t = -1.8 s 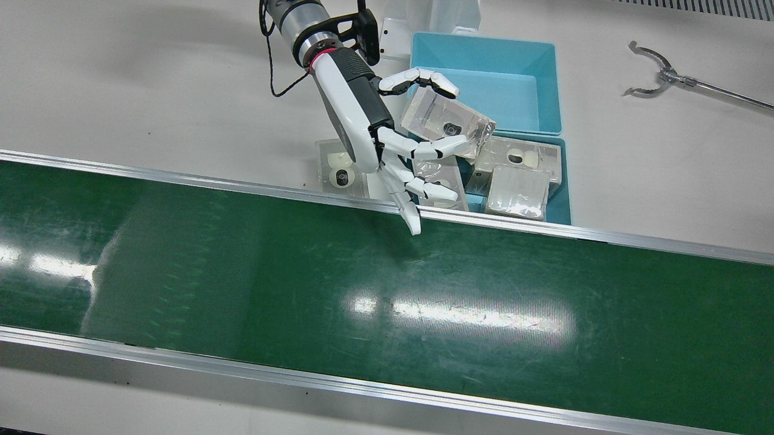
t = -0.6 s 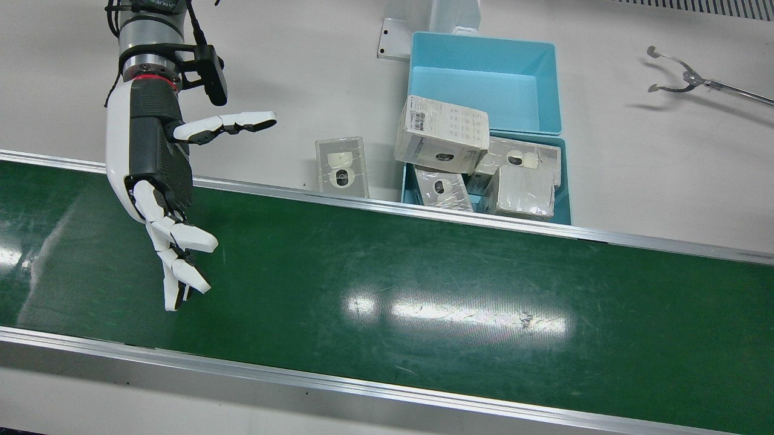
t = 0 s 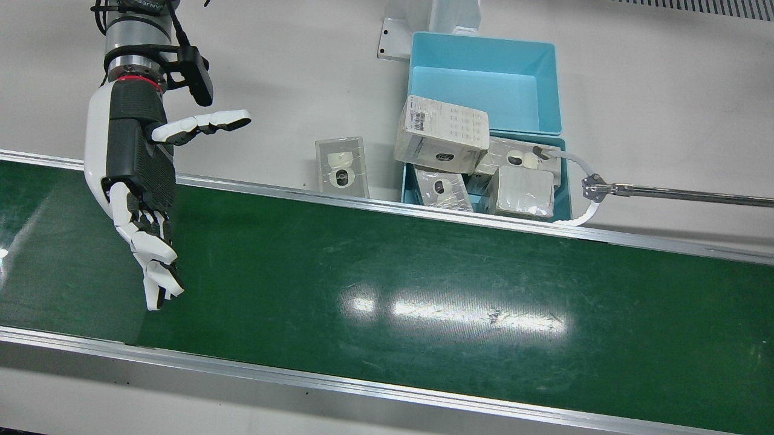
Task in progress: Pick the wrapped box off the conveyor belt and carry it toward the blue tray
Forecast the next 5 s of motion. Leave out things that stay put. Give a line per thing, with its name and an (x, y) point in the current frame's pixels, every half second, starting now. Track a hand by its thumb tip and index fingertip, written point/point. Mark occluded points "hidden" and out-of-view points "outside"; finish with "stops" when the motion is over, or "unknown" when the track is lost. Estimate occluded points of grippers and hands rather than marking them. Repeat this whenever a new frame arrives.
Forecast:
large wrapped white box: hidden hidden (773, 356) (766, 353) (753, 346) (728, 342) (702, 338) (673, 334) (643, 329) (612, 325) (579, 321)
wrapped box with camera picture: (515, 170) (515, 170) (515, 170) (515, 170) (515, 170) (515, 170) (515, 170) (515, 171) (515, 173) (644, 129) hidden
metal reacher tool: (647, 191) hidden hidden hidden (605, 138) hidden hidden hidden (631, 164) (720, 130) (748, 126)
five-fingered robot hand: (250, 117)/(174, 257) (239, 124)/(171, 272) (229, 130)/(167, 287) (225, 136)/(148, 288) (227, 142)/(117, 278) (196, 135)/(69, 270) (162, 128)/(21, 261) (166, 126)/(25, 263) (186, 126)/(49, 270) (195, 128)/(72, 270) (208, 141)/(94, 281)

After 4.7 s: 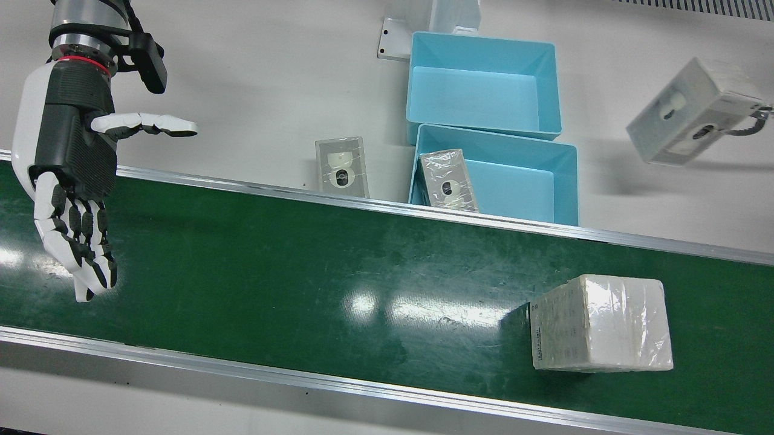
large wrapped white box: (601, 324) (568, 319) (535, 314) (503, 309) (472, 305) (441, 301) (408, 296) (376, 292) (343, 287) (313, 282) (286, 276)
metal reacher tool: (753, 117) (745, 130) (737, 143) (726, 152) (714, 157) (701, 163) (695, 166) stops
five-fingered robot hand: (197, 129)/(80, 269) (214, 146)/(102, 286) (230, 163)/(124, 303) (240, 173)/(139, 313) (245, 178)/(149, 317) (249, 184)/(160, 322) (256, 191)/(172, 328) (265, 201)/(185, 335) (274, 211)/(199, 342) (280, 217)/(214, 339) (283, 217)/(231, 325)

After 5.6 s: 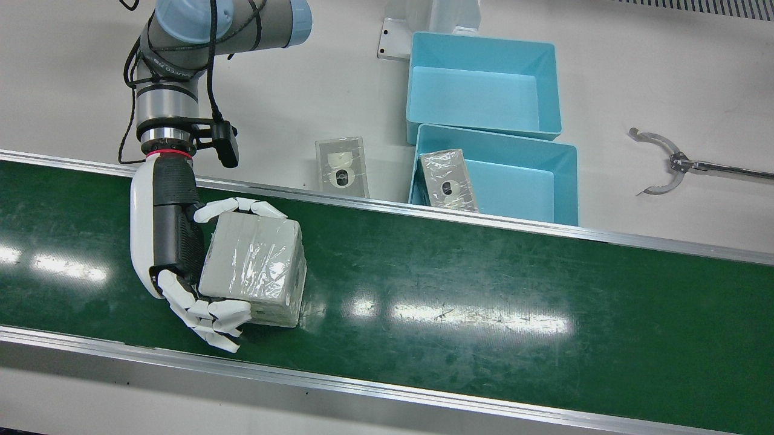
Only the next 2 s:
large wrapped white box: (255, 269) (273, 248) (342, 198) (413, 147) (473, 104)
five-fingered robot hand: (287, 217)/(250, 308) (257, 198)/(246, 306) (331, 148)/(330, 252) (406, 98)/(415, 198) (470, 54)/(489, 151)

